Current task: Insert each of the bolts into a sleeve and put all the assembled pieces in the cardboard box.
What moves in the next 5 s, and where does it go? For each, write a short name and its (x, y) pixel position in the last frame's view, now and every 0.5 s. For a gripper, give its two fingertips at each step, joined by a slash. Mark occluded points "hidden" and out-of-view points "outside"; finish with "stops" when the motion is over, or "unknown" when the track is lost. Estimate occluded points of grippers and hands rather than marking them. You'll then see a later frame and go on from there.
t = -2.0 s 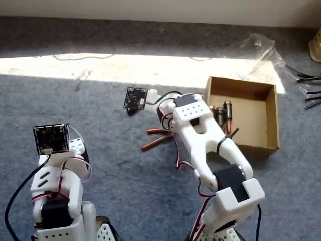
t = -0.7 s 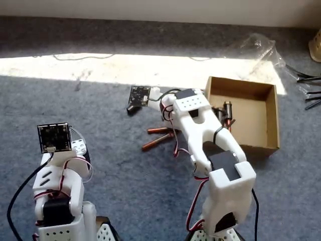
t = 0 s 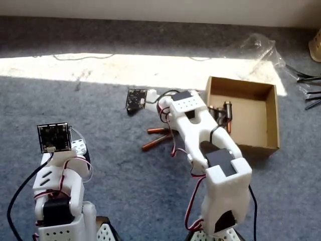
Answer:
left gripper: (67, 126)/(70, 126) (67, 126)/(70, 126) (67, 126)/(70, 126) (65, 126)/(68, 126) (62, 127)/(64, 127) stops
right gripper: (172, 122)/(173, 114) (171, 121)/(173, 113) (171, 118)/(173, 111) (159, 116)/(164, 109) (140, 123)/(146, 117) (133, 129)/(139, 123) (130, 130)/(137, 124) (130, 130)/(139, 123) (130, 130)/(139, 122) (128, 130)/(137, 122) (127, 131)/(136, 123)

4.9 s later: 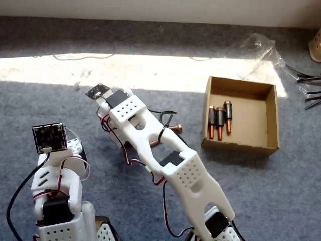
black sleeve: hidden hidden hidden hidden hidden hidden (155, 114) (193, 130) (203, 133) (206, 133) (210, 133)
left gripper: (62, 126)/(64, 126) (63, 126)/(65, 126) (63, 126)/(65, 126) (63, 126)/(65, 126) (63, 126)/(65, 126) (63, 126)/(65, 126) (66, 125)/(69, 125) (80, 123)/(83, 123) (93, 124)/(95, 125) (105, 125)/(108, 126) (118, 126)/(121, 128)
right gripper: (127, 131)/(136, 123) (127, 131)/(135, 123) (127, 130)/(134, 124) (128, 129)/(134, 124) (130, 122)/(136, 117) (135, 106)/(143, 100) (150, 117)/(159, 110) (188, 133)/(199, 128) (197, 136)/(209, 132) (200, 135)/(211, 132) (204, 134)/(216, 133)

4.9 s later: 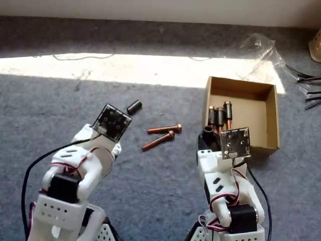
black sleeve: (208, 133) (220, 133) (228, 133) (227, 133) (227, 133) (227, 133) (227, 133) (227, 133) (220, 133) (202, 134) (175, 137)
left gripper: (115, 127)/(118, 128) (131, 126)/(134, 128) (147, 124)/(153, 129) (156, 126)/(162, 135) (160, 132)/(166, 141) (161, 133)/(167, 142) (163, 134)/(167, 142) (164, 135)/(167, 140) (161, 125)/(165, 130) (147, 111)/(152, 116) (126, 104)/(134, 107)
right gripper: (202, 134)/(213, 133) (214, 133)/(226, 134) (222, 133)/(234, 135) (221, 134)/(233, 135) (221, 134)/(233, 135) (221, 134)/(233, 135) (221, 134)/(233, 135) (221, 134)/(233, 135) (214, 134)/(225, 135) (196, 136)/(208, 134) (169, 139)/(181, 135)

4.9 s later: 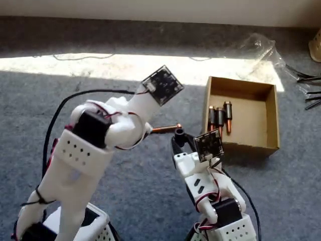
black sleeve: (180, 136) (159, 141) (148, 142) (153, 137) (155, 136) (153, 138) stops
copper bolt: hidden hidden (113, 102) (122, 100) (141, 108) (149, 113) (149, 115) (149, 115) (148, 117) (147, 122) (148, 127)
left gripper: (129, 104)/(136, 108) (115, 102)/(125, 104) (106, 96)/(118, 96) (113, 92)/(126, 90) (131, 98)/(144, 96) (141, 102)/(154, 104) (142, 105)/(155, 107) (142, 105)/(155, 107) (141, 108)/(154, 110) (138, 113)/(151, 114) (140, 118)/(152, 120)
right gripper: (174, 138)/(185, 134) (153, 143)/(164, 137) (142, 143)/(153, 137) (146, 138)/(158, 133) (149, 136)/(161, 131) (146, 139)/(158, 132) stops

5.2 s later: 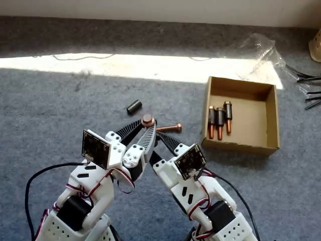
black sleeve: (152, 139) (152, 139) (152, 139) (152, 139) (153, 138) (162, 134) (190, 124) (225, 118) (242, 108) hidden hidden
copper bolt: (149, 129) (151, 132) (151, 134) (151, 137) (153, 139) (162, 134) (190, 125) (226, 118) (242, 110) hidden (237, 116)
left gripper: (142, 120)/(154, 122) (144, 124)/(157, 125) (143, 123)/(160, 125) (141, 118)/(162, 126) (134, 111)/(159, 122) (106, 99)/(128, 104) (89, 100)/(91, 101) (75, 104)/(77, 105) (68, 112)/(70, 112) stops
right gripper: (146, 140)/(157, 133) (146, 140)/(157, 133) (146, 140)/(157, 133) (146, 140)/(157, 133) (146, 139)/(158, 132) (155, 134)/(168, 128) (183, 122)/(196, 120) (219, 115)/(232, 115) (236, 106)/(248, 108) (236, 107)/(247, 108) (233, 110)/(242, 110)

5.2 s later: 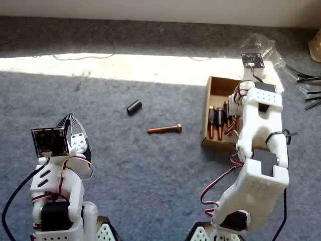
left gripper: (69, 113)/(71, 114) (68, 115)/(70, 116) (67, 117)/(70, 118) (62, 128)/(64, 128) (41, 132)/(44, 132) (37, 134)/(40, 134) stops
right gripper: (232, 110)/(242, 110) (228, 100)/(239, 100) (223, 90)/(236, 89) (182, 99)/(191, 92) (165, 120)/(166, 108) (153, 130)/(156, 118) (146, 115)/(153, 111) (140, 101)/(151, 104) (137, 99)/(148, 105) (134, 100)/(145, 107) (132, 100)/(142, 109)

